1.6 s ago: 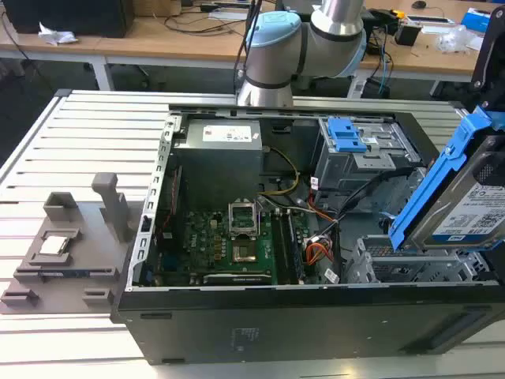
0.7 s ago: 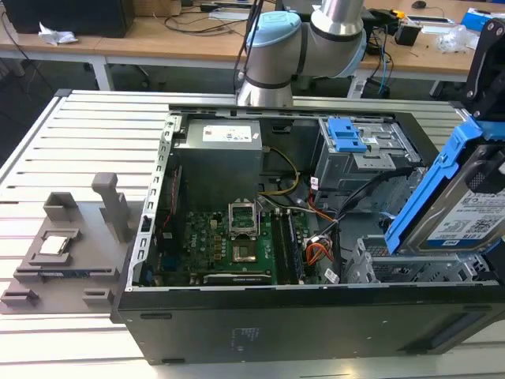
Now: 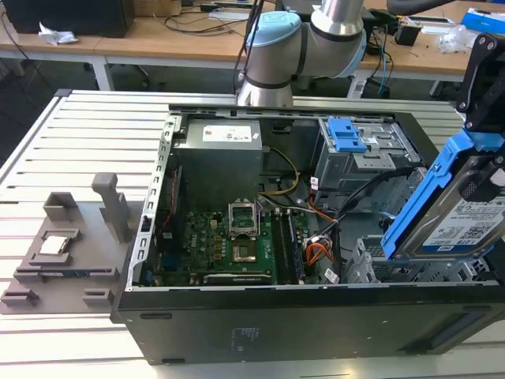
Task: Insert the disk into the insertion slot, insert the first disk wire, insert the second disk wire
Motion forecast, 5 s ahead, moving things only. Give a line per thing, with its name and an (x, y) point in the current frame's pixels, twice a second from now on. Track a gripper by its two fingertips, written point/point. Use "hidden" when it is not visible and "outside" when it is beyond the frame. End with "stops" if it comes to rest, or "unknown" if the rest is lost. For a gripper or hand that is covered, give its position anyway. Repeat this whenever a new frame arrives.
hard disk in blue caddy: (465, 200) (462, 203) (460, 206) (458, 208) (456, 211) (453, 211) (449, 209) (445, 206) (441, 204) (438, 203) (436, 206)
gripper: (462, 166)/(479, 188) (458, 171)/(475, 193) (456, 174)/(472, 196) (455, 176)/(470, 198) (452, 179)/(468, 201) (449, 184)/(464, 206) (443, 177)/(457, 198) (436, 167)/(449, 187) (434, 170)/(447, 190) (432, 175)/(445, 194) (430, 178)/(443, 198)

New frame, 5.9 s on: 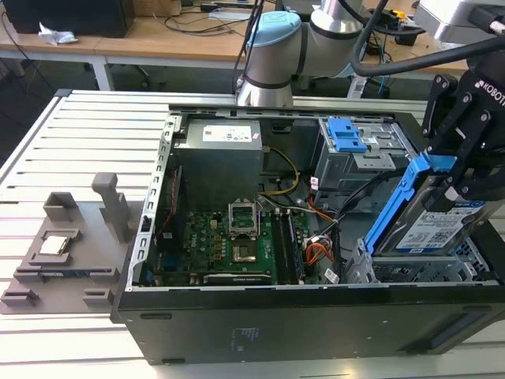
hard disk in blue caddy: (432, 210) (428, 215) (426, 219) (426, 219) (415, 237) (395, 268) stops
gripper: (427, 182)/(439, 202) (424, 187)/(436, 207) (422, 191)/(434, 210) (422, 191)/(433, 210) (421, 188)/(435, 213) (421, 189)/(435, 212) (425, 198)/(429, 204) (427, 201)/(427, 201) (427, 201)/(427, 201) (437, 201)/(437, 201) (446, 201)/(446, 202)

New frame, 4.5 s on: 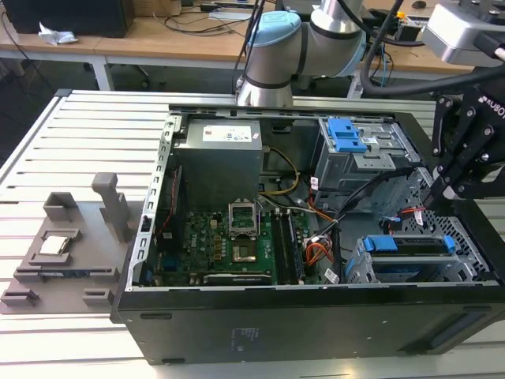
gripper: (437, 201)/(437, 201) (446, 201)/(446, 202) (446, 204)/(447, 204) (445, 208)/(445, 209) (445, 208)/(445, 209) (445, 208)/(445, 209) (443, 206)/(446, 211) (439, 199)/(451, 218) (441, 197)/(453, 215) (446, 193)/(457, 210) (452, 188)/(464, 205)

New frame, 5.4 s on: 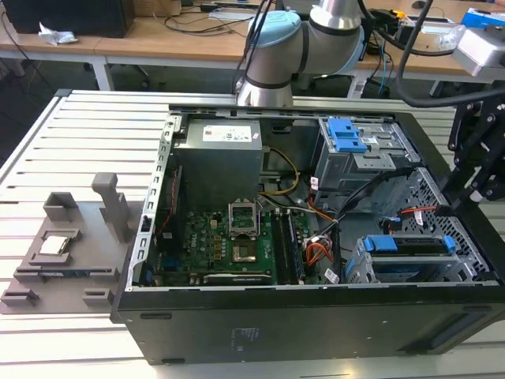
multicolored disk power wire with black connector: (421, 211) (421, 211) (421, 211) (421, 211) (420, 211) (420, 211) (420, 211) (420, 212) (416, 212) (412, 212) (408, 213)
gripper: (453, 188)/(465, 204) (449, 191)/(460, 206) (443, 194)/(455, 210) (440, 196)/(454, 211) (438, 193)/(451, 207) (440, 198)/(454, 212) (440, 199)/(454, 214) (444, 204)/(450, 210) (445, 205)/(449, 209) (445, 206)/(449, 210) (432, 209)/(435, 213)

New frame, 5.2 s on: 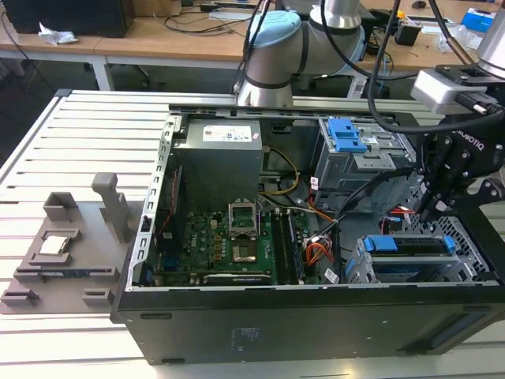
multicolored disk power wire with black connector: (406, 213) (401, 213) (400, 214) (399, 215) (399, 216) stops
gripper: (427, 209)/(431, 213) (424, 210)/(428, 214) (423, 211)/(427, 215) (422, 213)/(425, 217) (421, 216)/(424, 220) (421, 220)/(425, 224) (422, 223)/(425, 227) (422, 223)/(425, 227) (422, 223)/(425, 227) (420, 223)/(424, 227) (418, 221)/(421, 225)

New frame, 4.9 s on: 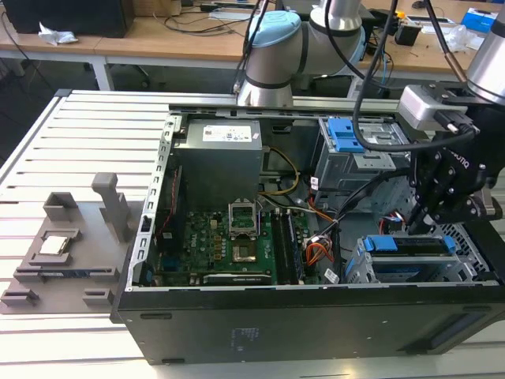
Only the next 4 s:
gripper: (419, 221)/(422, 226) (417, 219)/(420, 223) (419, 222)/(422, 226) (427, 226)/(430, 231) (430, 225)/(433, 229) (429, 227)/(432, 232) (428, 228)/(431, 233) stops

